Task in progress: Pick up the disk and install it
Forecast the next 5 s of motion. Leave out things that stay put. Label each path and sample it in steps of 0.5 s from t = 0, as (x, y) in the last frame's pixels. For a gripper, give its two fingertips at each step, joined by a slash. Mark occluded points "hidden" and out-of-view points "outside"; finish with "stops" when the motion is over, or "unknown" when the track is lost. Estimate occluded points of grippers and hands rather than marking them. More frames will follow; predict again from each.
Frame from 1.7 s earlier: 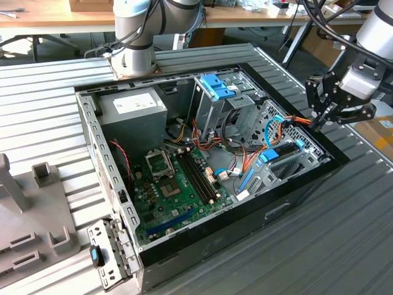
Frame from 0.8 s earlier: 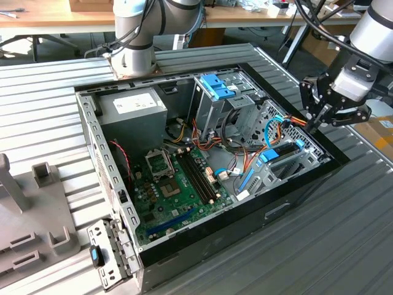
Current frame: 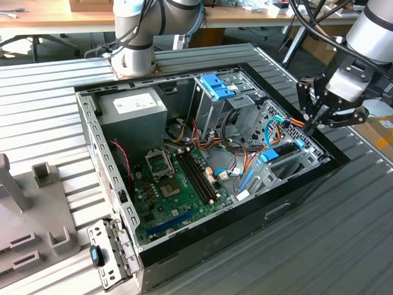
black SATA power connector: (306, 128) (305, 129) (303, 130) (302, 131) (300, 132) (299, 133) (297, 133) (296, 134) (295, 134) stops
gripper: (315, 129)/(318, 131) (314, 130)/(317, 132) (312, 131)/(315, 133) (311, 132)/(314, 134) (309, 134)/(312, 136) (308, 135)/(311, 137) (307, 136)/(309, 138) (305, 136)/(308, 138) (304, 137)/(306, 139) stops

